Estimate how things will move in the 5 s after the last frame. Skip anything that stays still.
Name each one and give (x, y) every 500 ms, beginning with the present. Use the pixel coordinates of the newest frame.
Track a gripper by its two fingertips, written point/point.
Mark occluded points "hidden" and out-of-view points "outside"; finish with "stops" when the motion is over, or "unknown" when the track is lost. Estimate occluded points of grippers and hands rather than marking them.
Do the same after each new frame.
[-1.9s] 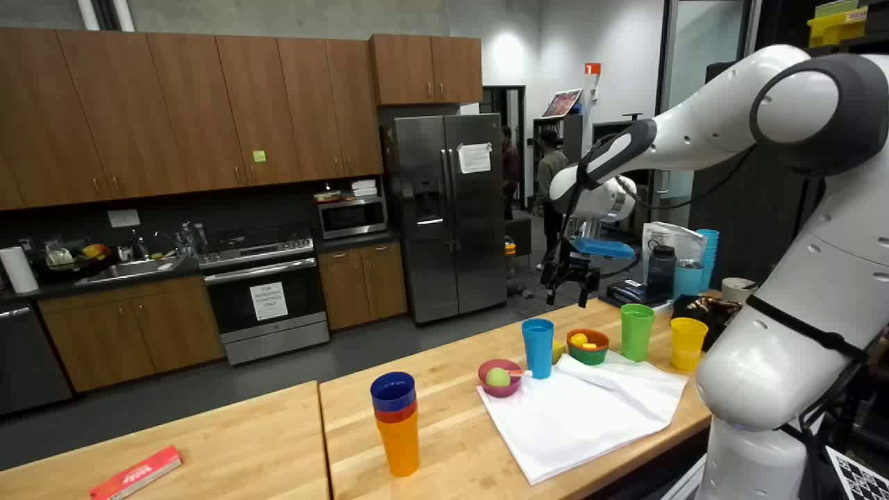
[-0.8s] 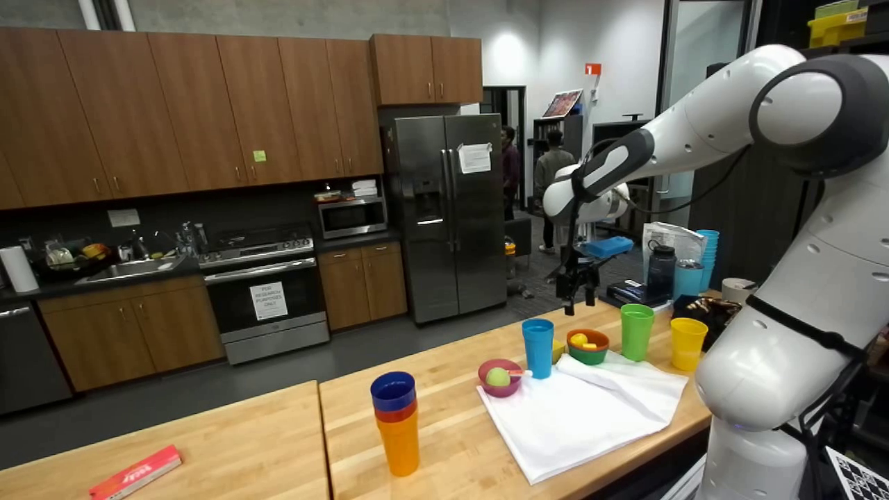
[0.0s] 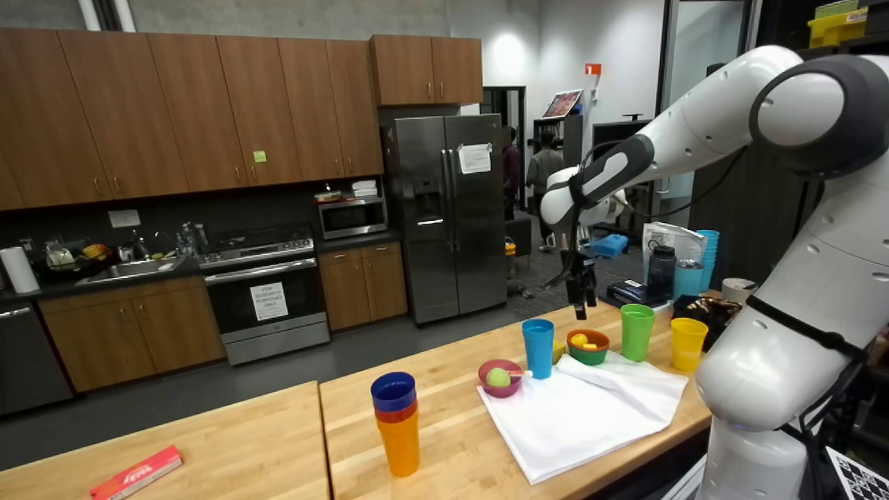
gripper: (592, 308)/(583, 320) (593, 317)/(599, 329) (587, 325)/(601, 334) (575, 321)/(592, 331) (543, 314)/(565, 330) (519, 306)/(539, 329) (514, 278)/(530, 303) (544, 284)/(560, 307) (562, 313)/(584, 330) (560, 330)/(589, 340) (551, 321)/(579, 334)

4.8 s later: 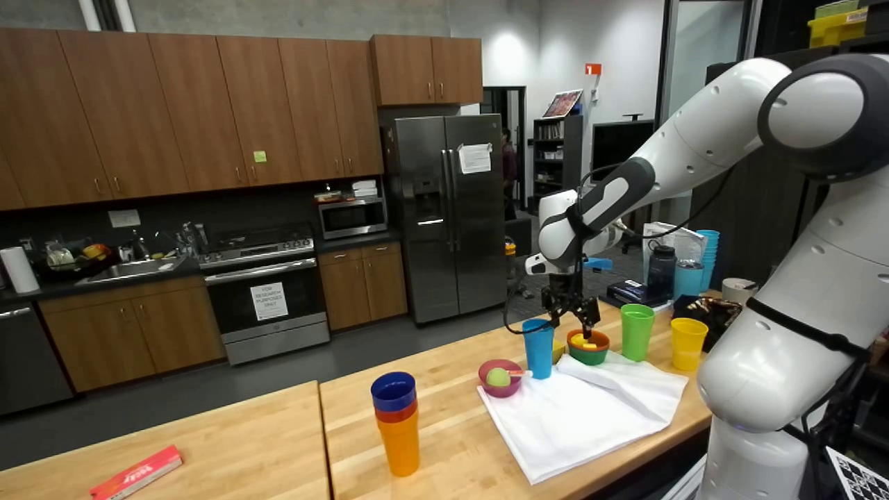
light blue cup: (539, 347) (539, 347) (539, 347) (539, 347) (539, 347) (539, 347) (538, 344) (538, 329) (533, 326) (518, 334) (495, 355)
gripper: (558, 328)/(587, 338) (543, 315)/(569, 330) (540, 312)/(565, 330) (539, 318)/(561, 338) (539, 331)/(561, 351) (539, 340)/(558, 357) (546, 345)/(552, 350) (550, 328)/(552, 329) (546, 330)/(548, 331) (532, 332)/(533, 333) (511, 357)/(513, 359)

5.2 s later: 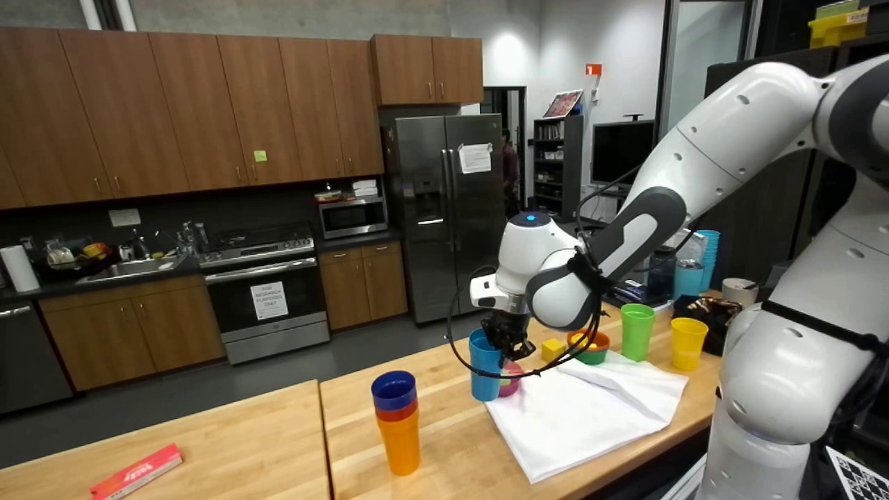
light blue cup: (486, 364) (476, 365) (496, 371) (497, 384) (488, 384) (482, 384) (474, 391) (466, 399) (458, 407) (454, 398) (451, 386)
pink bowl with green ball: (500, 378) (501, 378) (517, 375) (517, 375) (512, 375) (508, 375) (501, 379) (492, 384) (484, 388) stops
gripper: (499, 364)/(501, 366) (485, 369)/(486, 371) (504, 375)/(505, 377) (506, 391)/(507, 393) (495, 391)/(496, 393) (487, 389)/(488, 391) (475, 401)/(476, 403) (469, 407)/(469, 410) (463, 411)/(464, 414) (452, 399)/(453, 401) (451, 376)/(452, 378)

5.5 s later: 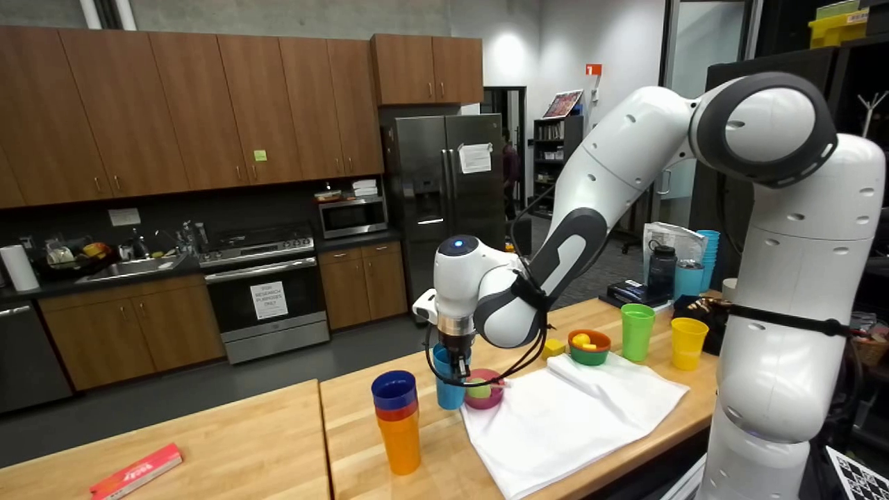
light blue cup: (449, 375) (449, 389) (450, 398) stops
gripper: (455, 378)/(455, 380) (456, 393)/(457, 395) (454, 399)/(454, 401) (457, 397)/(458, 407) (457, 396)/(458, 408) (457, 375)/(467, 399) (474, 325)/(491, 347) (498, 264)/(505, 285) (494, 269)/(501, 290) (490, 256)/(490, 280) (517, 254)/(505, 273)

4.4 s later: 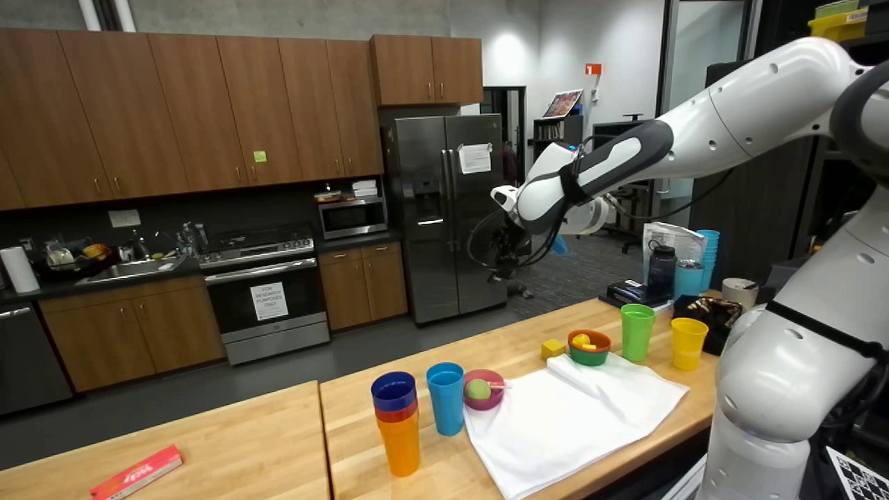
gripper: (487, 260)/(490, 284) (512, 252)/(502, 272) (518, 255)/(505, 273) (528, 258)/(510, 274) (560, 254)/(536, 268) (561, 253)/(535, 266) (570, 271)/(542, 283) (591, 283)/(562, 299) (592, 296)/(563, 314) (587, 297)/(560, 315) (577, 303)/(554, 319)

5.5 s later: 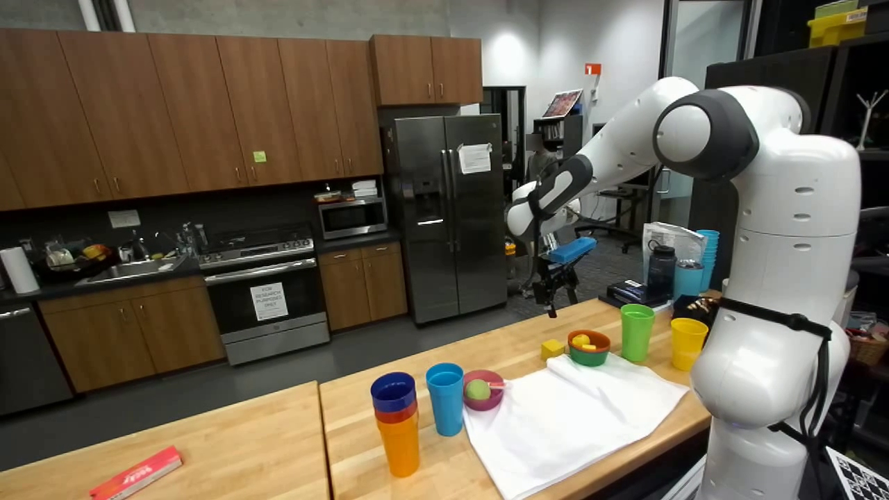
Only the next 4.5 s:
gripper: (574, 305)/(555, 318) (572, 305)/(553, 318) (564, 311)/(552, 324) (567, 312)/(557, 324) (572, 310)/(559, 321) (593, 306)/(571, 316) (606, 303)/(578, 310) (611, 287)/(582, 295) (609, 288)/(581, 296) (619, 286)/(592, 296)

